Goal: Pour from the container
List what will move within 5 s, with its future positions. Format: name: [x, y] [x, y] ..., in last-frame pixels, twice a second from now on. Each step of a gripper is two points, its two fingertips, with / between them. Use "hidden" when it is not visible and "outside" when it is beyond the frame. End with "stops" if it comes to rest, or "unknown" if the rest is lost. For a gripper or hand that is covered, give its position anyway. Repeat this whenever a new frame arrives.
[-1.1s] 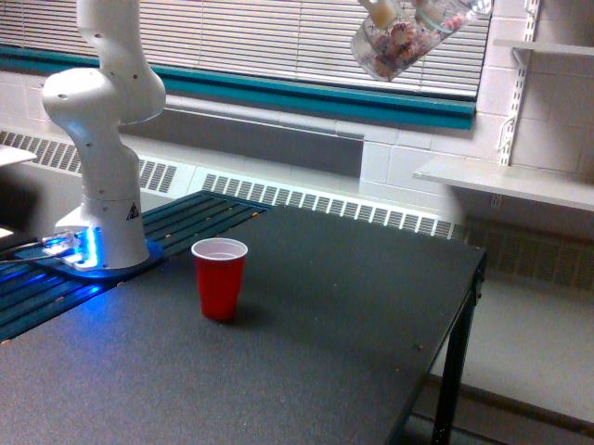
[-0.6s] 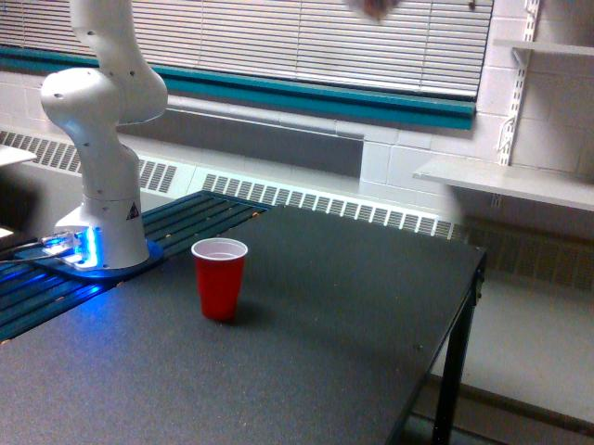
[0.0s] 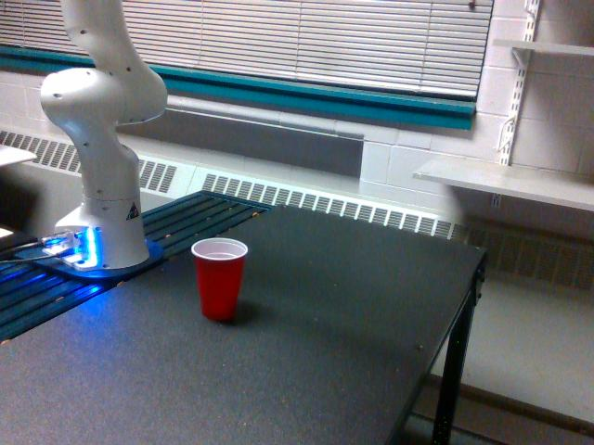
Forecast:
clear plastic container: hidden [360, 23] [321, 42] [293, 65] [271, 90] [249, 112] [225, 128] [210, 136] [205, 137] [201, 140] [196, 149]
gripper: outside [357, 35]/[361, 36] [322, 51]/[325, 52] [282, 97]/[286, 97] [275, 113]/[277, 114] [248, 127]/[251, 128] [222, 143]/[226, 144] [208, 150]/[211, 150] [203, 149]/[206, 150] [200, 150]/[203, 150] [194, 157]/[197, 158]

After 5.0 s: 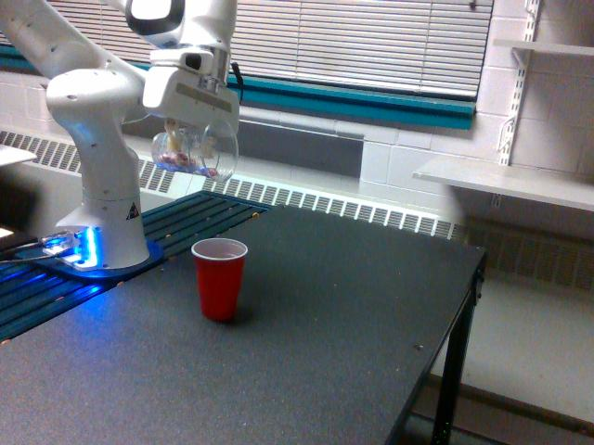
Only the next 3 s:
clear plastic container: [196, 149] [196, 164] [195, 171] [192, 174] [190, 177] [187, 180] [184, 183]
gripper: [194, 157]/[197, 158] [194, 171]/[197, 171] [194, 176]/[196, 177] [189, 180]/[191, 180] [189, 183]/[192, 183] [186, 185]/[189, 186] [184, 188]/[186, 188]

